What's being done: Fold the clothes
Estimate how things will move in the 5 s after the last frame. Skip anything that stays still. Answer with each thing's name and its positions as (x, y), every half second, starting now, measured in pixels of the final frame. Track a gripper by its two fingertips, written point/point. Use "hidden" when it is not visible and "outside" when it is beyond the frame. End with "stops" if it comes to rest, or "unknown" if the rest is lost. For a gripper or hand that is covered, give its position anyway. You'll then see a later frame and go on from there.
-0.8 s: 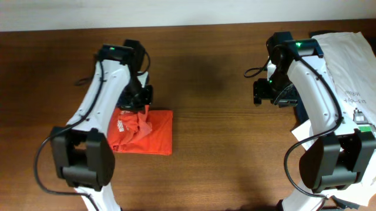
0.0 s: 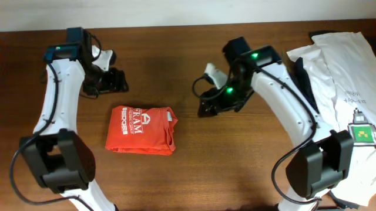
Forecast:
red t-shirt with white logo: (142, 130) (141, 133) (136, 150) (154, 132) (154, 132) (99, 90) (65, 101) stops
robot's left gripper: (109, 90)/(128, 87) (115, 122)/(131, 119) (106, 153)/(124, 149) (111, 103)/(130, 95) (147, 112)/(161, 112) (96, 78)/(97, 78) (30, 92)/(51, 76) (116, 92)/(143, 89) (106, 125)/(136, 124) (96, 145)/(129, 146) (97, 149)/(130, 149)
robot's right gripper: (201, 115)/(218, 110) (184, 131)/(198, 124) (169, 149)/(176, 145) (195, 126)/(213, 120) (207, 124)/(229, 119) (209, 125)/(231, 120) (212, 128)/(233, 123) (235, 131)/(260, 139) (257, 137)/(286, 142) (265, 148)/(295, 150) (274, 135)/(309, 133)

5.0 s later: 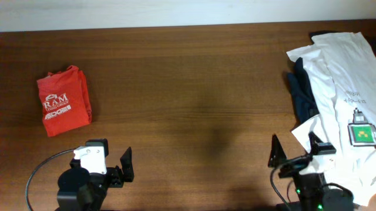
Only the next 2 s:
robot's left gripper: (97, 149)/(130, 149) (97, 150)/(130, 150) (98, 150)/(130, 150) (100, 142)/(131, 142) (98, 135)/(130, 135)
robot's right gripper: (274, 135)/(309, 133) (259, 130)/(290, 125) stops

